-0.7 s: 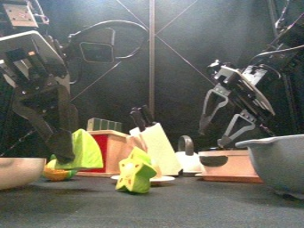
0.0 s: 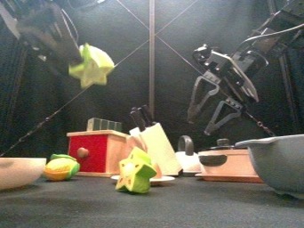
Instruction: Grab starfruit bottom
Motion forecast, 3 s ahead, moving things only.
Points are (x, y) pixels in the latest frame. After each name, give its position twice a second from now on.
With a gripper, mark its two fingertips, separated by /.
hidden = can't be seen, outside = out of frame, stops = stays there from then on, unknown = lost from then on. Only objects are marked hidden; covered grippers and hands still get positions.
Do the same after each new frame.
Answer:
green starfruit top half: (92, 66) (76, 61) (61, 58) (56, 62) (53, 68) (52, 70) (51, 71)
left gripper: (81, 62)/(80, 70) (65, 57)/(65, 70) (51, 54)/(53, 70) (45, 58)/(48, 72) (43, 64)/(46, 77) (41, 66)/(44, 78) (41, 67)/(43, 80)
right gripper: (190, 122)/(207, 134) (172, 115)/(187, 124) (155, 112)/(167, 119) (146, 128)/(154, 136) (152, 151)/(157, 176) (143, 157)/(147, 184) (140, 162)/(143, 180)

